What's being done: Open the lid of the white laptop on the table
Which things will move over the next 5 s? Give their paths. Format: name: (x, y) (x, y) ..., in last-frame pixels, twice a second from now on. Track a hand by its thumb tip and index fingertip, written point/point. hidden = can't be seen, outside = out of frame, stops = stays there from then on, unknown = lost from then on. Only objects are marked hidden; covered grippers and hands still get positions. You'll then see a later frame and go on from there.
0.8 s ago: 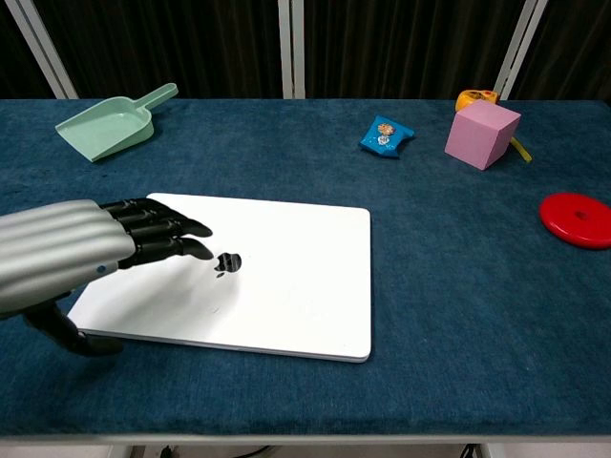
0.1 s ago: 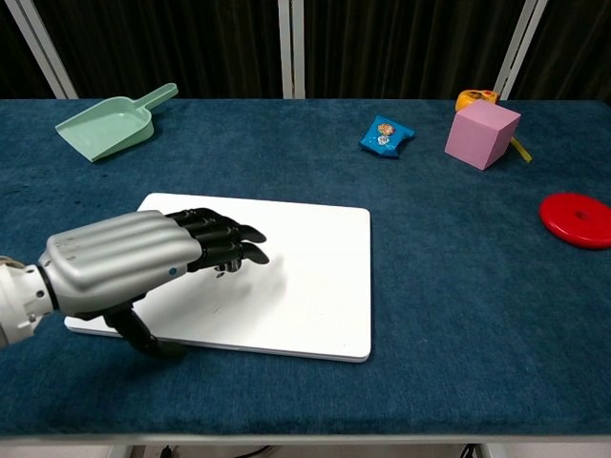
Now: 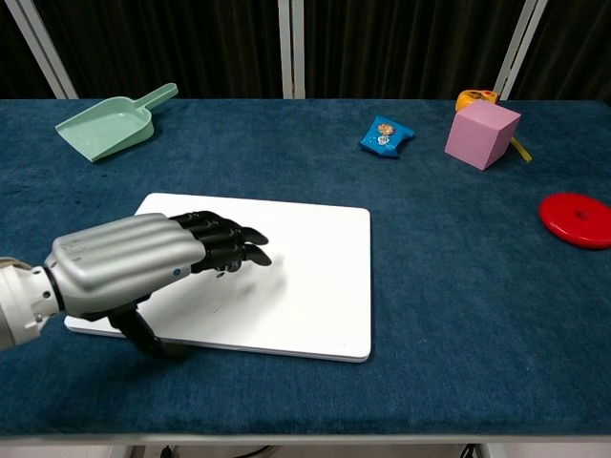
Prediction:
white laptop: (235, 276) (237, 268) (240, 258) (244, 233) (244, 218) (244, 214) (248, 217) (254, 213) (263, 196) (268, 160) (271, 137)
left robot hand: (189, 352)/(270, 262) (198, 336)/(268, 244) (206, 315)/(262, 222) (208, 260)/(244, 166) (210, 224)/(234, 125) (211, 213)/(233, 114) (216, 206)/(236, 109) (229, 187)/(251, 92) (246, 144)/(269, 56) (262, 83)/(279, 14) (263, 45)/(278, 0)
right robot hand: outside outside outside (609, 269)/(558, 202) (529, 306)/(458, 246) (439, 321)/(361, 267) (379, 312)/(311, 264) (343, 302)/(283, 259) (331, 290)/(274, 250) (331, 269)/(278, 230) (334, 256)/(285, 218)

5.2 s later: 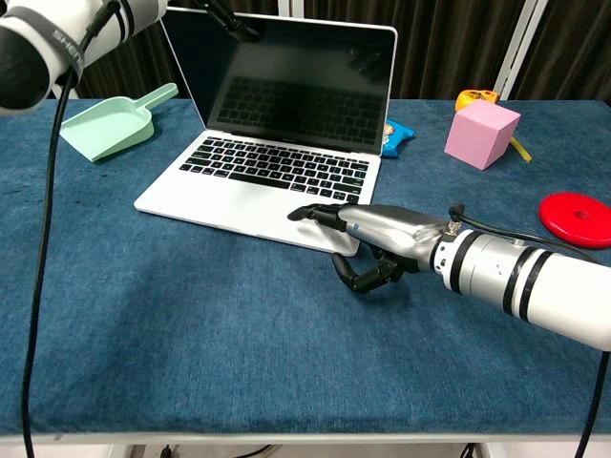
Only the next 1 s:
left robot hand: (261, 35)/(275, 0) (251, 7)/(265, 0) outside

